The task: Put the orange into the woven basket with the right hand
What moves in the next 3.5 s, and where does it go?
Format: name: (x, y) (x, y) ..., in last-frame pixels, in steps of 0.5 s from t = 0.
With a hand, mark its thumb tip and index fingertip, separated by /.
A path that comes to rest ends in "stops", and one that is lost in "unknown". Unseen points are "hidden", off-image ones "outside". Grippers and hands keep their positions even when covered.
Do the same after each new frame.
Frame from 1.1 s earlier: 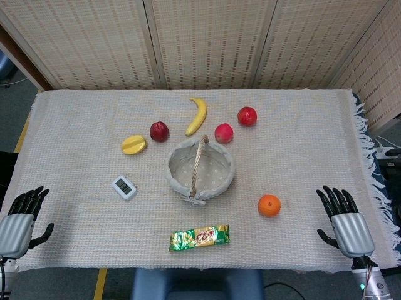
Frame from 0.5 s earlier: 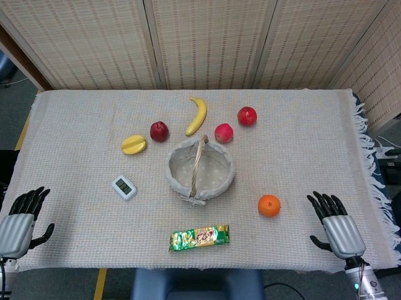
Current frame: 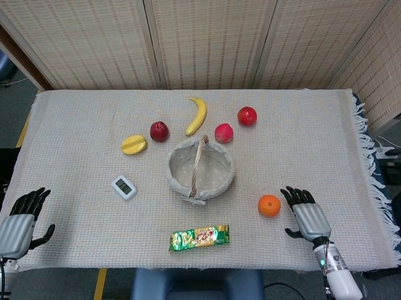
orange: (269, 206) (269, 206) (267, 205) (254, 196) (230, 176) (216, 174) (207, 171) (204, 178)
right robot hand: (286, 229)/(281, 189) (264, 227)/(259, 189) (259, 219)/(256, 183) (243, 204)/(243, 172) (219, 183)/(220, 155) (207, 184)/(204, 153) (215, 182)/(214, 144) (267, 199)/(263, 160)

